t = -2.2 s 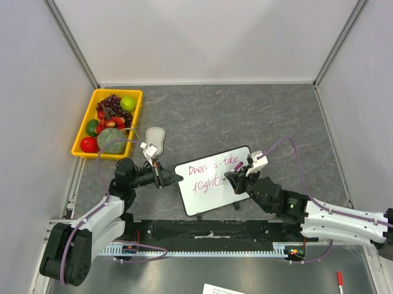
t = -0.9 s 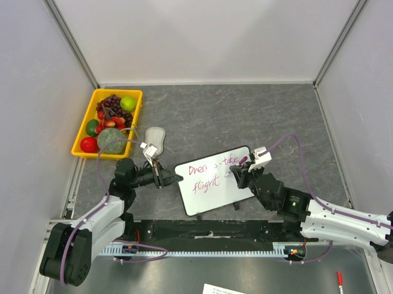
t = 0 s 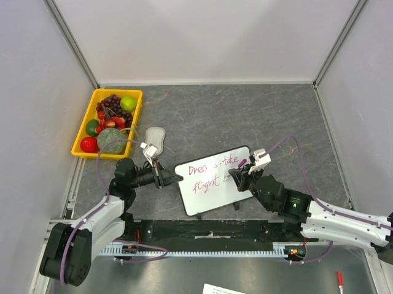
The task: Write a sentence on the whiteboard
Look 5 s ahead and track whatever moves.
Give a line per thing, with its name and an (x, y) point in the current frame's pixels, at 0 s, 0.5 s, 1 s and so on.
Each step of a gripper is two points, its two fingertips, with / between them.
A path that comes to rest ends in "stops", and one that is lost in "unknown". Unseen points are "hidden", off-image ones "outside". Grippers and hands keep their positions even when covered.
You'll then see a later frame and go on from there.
white marker with magenta cap: (235, 171) (235, 168) (236, 168) (238, 168) (239, 169) (241, 167) (241, 168) (241, 169) (242, 167) stops
robot's right gripper: (232, 170)/(232, 170) (232, 167)/(232, 167) (234, 165)/(234, 165) (235, 168)/(235, 168) (237, 169)/(237, 169) (238, 165)/(238, 165) (237, 166)/(237, 166) (239, 168)/(239, 168) (241, 165)/(241, 165) (237, 165)/(237, 165) (240, 163)/(240, 163)

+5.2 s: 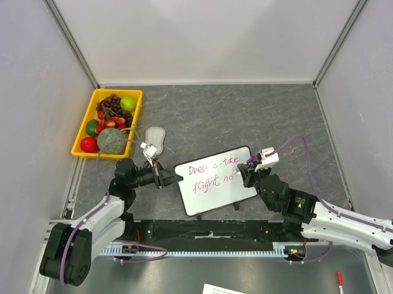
white marker with magenta cap: (243, 166) (245, 168) (246, 169) (246, 168) (247, 168) (248, 167) (249, 167) (250, 166) (251, 163) (251, 163) (250, 172)
robot's right gripper: (241, 164)/(241, 164) (242, 167)/(242, 167) (243, 167)/(243, 167) (245, 164)/(245, 164) (245, 165)/(245, 165) (246, 166)/(246, 166) (245, 166)/(245, 166) (248, 165)/(248, 165) (249, 161)/(249, 161) (246, 160)/(246, 160) (245, 171)/(245, 171)

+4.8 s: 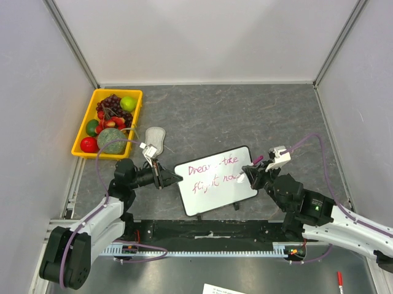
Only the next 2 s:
white marker with magenta cap: (249, 167) (251, 184) (252, 203) (256, 210) (257, 213)
robot's left gripper: (181, 177)/(182, 177) (176, 171)/(182, 177) (158, 153)/(170, 158) (159, 151)/(171, 153) (160, 152)/(173, 153)
robot's right gripper: (245, 167)/(245, 167) (246, 185)/(246, 185) (248, 204)/(250, 204) (243, 198)/(260, 198) (239, 182)/(259, 180)

